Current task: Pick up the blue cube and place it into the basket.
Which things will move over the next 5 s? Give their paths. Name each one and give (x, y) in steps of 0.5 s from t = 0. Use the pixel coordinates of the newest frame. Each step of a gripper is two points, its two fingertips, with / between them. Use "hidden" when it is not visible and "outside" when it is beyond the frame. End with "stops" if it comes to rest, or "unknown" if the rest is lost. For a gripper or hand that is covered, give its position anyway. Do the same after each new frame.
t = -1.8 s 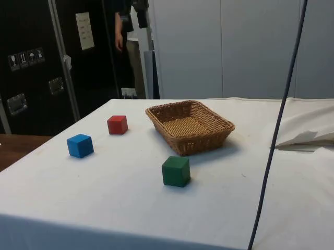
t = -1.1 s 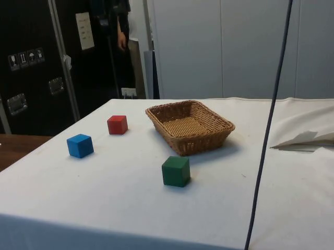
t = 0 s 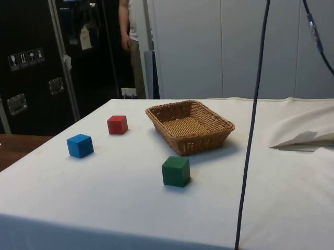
black robot gripper: (75, 52)/(95, 46) (69, 60)/(90, 54) (65, 72)/(85, 64) (58, 87)/(80, 79) (56, 101)/(79, 91) (54, 114)/(77, 103) (56, 125)/(79, 113) (60, 133)/(83, 121) (63, 141)/(85, 128) (66, 148)/(88, 135) (71, 151)/(93, 138)

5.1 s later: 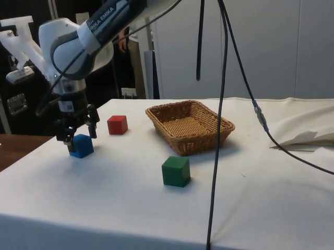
blue cube: (80, 146) (83, 144) (84, 143) (82, 131) (81, 115) (82, 100) (85, 88) (87, 87) (87, 87) (101, 86) (120, 85)
black robot gripper: (72, 152)/(94, 138) (75, 152)/(94, 140) (77, 152)/(93, 141) (75, 141)/(89, 131) (74, 124)/(88, 115) (75, 109)/(89, 100) (77, 97)/(91, 89) (80, 96)/(93, 87) (80, 96)/(93, 88) (94, 95)/(106, 87) (114, 94)/(124, 85)

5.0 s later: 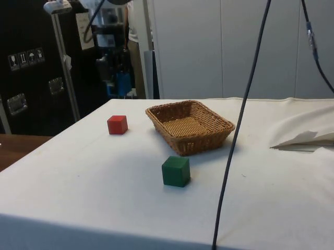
blue cube: (120, 85) (136, 87) (152, 89) (165, 92) (178, 95) (184, 101) (188, 106) (187, 113) (185, 117) (186, 117) (188, 120)
black robot gripper: (114, 94)/(124, 85) (132, 96)/(140, 87) (148, 98)/(156, 89) (163, 101)/(168, 92) (176, 105)/(180, 95) (182, 110)/(186, 101) (187, 116)/(190, 106) (185, 122)/(190, 112) (182, 126)/(188, 117) stops

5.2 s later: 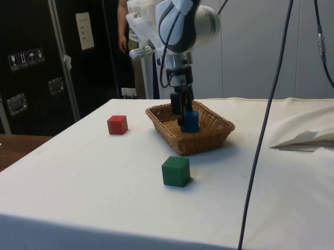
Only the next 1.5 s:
black robot gripper: (181, 126)/(190, 114) (175, 115)/(183, 107) (163, 105)/(172, 98) (151, 95)/(160, 89)

